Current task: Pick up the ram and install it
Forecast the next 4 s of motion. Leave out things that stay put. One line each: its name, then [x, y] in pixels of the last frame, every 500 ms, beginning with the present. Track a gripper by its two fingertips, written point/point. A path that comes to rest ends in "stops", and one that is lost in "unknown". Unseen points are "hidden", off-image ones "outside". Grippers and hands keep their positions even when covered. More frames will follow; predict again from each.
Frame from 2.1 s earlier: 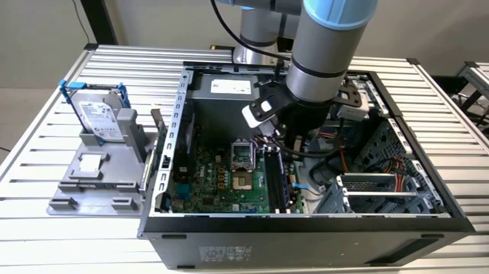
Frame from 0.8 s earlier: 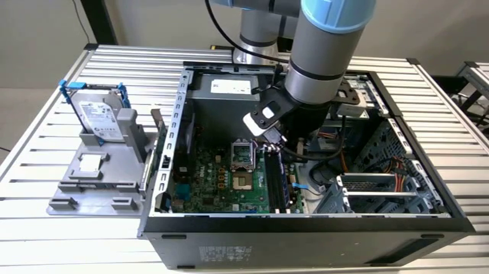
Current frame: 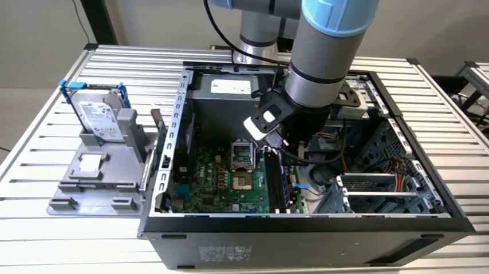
gripper: [286, 163]/[286, 163] [286, 165]/[286, 165] [284, 167]/[284, 167] [284, 169]/[284, 169] [283, 171]/[283, 171] [284, 167]/[284, 167] [287, 160]/[287, 160] [289, 153]/[289, 153] [290, 151]/[290, 151]

